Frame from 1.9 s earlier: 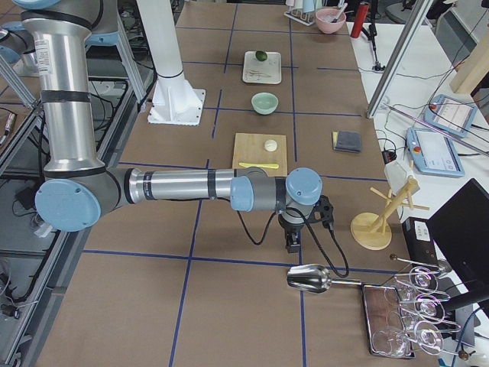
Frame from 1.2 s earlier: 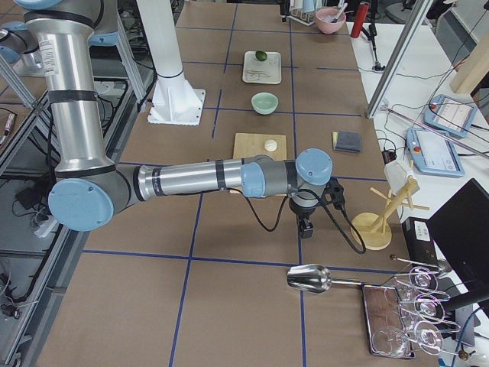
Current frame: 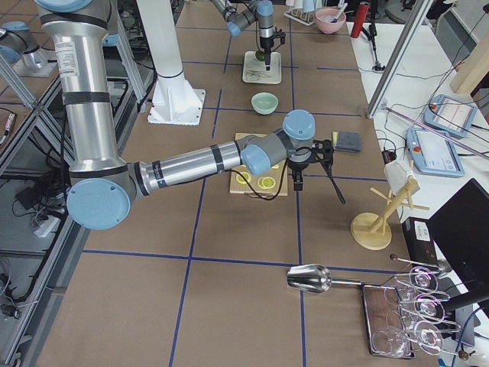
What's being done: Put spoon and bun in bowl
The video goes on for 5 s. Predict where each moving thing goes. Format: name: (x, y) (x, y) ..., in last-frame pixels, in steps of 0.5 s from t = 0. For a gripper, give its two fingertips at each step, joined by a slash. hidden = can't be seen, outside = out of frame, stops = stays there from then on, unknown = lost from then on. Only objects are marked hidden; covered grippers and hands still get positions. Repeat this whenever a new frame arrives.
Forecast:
white spoon: (259, 75) (259, 75) (259, 75) (259, 75) (259, 75) (259, 73) (258, 72) (262, 69) (267, 66) (272, 63) (273, 67)
robot's left gripper: (268, 63)/(267, 70) (265, 66)/(264, 74) (264, 68)/(263, 75) (264, 70)/(263, 76) (264, 71)/(263, 76) (263, 72)/(263, 75) (263, 72)/(263, 73) (266, 64)/(266, 65) (274, 62)/(275, 63) stops
robot's right gripper: (296, 163)/(297, 186) (288, 149)/(287, 170) (280, 142)/(280, 161) (277, 140)/(277, 159) (275, 136)/(275, 154) (272, 131)/(273, 148) (269, 127)/(270, 144) (266, 124)/(267, 139) (271, 132)/(272, 146) (276, 138)/(277, 151) (275, 137)/(275, 149)

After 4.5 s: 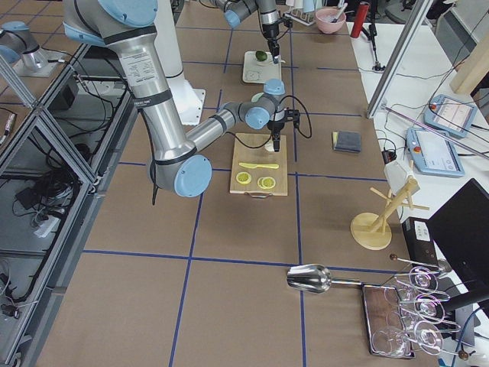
white bun: (270, 145) (270, 145) (270, 145) (271, 144) (272, 141) (272, 134) (272, 120) (273, 105) (272, 94) (270, 90) (266, 95)
white spoon: (272, 63) (273, 67) (274, 72) hidden hidden hidden hidden hidden (273, 101) stops
robot's left gripper: (275, 63)/(276, 64) (276, 65)/(277, 65) (278, 71)/(279, 72) (278, 83)/(279, 84) (276, 91)/(277, 92) (275, 91)/(277, 92) (275, 78)/(280, 82) (284, 53)/(286, 60) (295, 30)/(295, 38) (299, 12)/(298, 22) (301, 4)/(299, 14)
robot's right gripper: (276, 138)/(276, 151) (274, 137)/(275, 149) (271, 139)/(271, 150) (271, 142)/(271, 147) (272, 140)/(272, 143) (272, 138)/(272, 140) (273, 130)/(274, 132) (274, 105)/(275, 107) (272, 93)/(272, 95) (270, 90)/(270, 93) (269, 80)/(269, 94)

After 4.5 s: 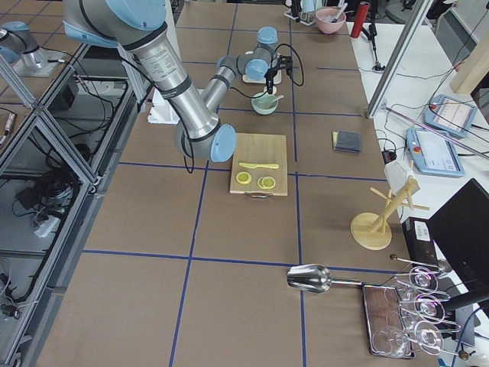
white bun: (270, 90) (266, 95) (262, 100) stops
robot's left gripper: (300, 11)/(298, 21) (301, 4)/(299, 14) (300, 3)/(297, 13) outside/(294, 3) outside outside outside outside outside outside outside
robot's right gripper: (270, 90)/(270, 93) (269, 80)/(269, 94) (269, 80)/(269, 95) (270, 81)/(270, 96) (279, 104)/(281, 118) (293, 130)/(298, 145) (295, 170)/(302, 191) (279, 214)/(286, 240) (275, 230)/(282, 257) (277, 229)/(281, 257) (275, 230)/(277, 258)

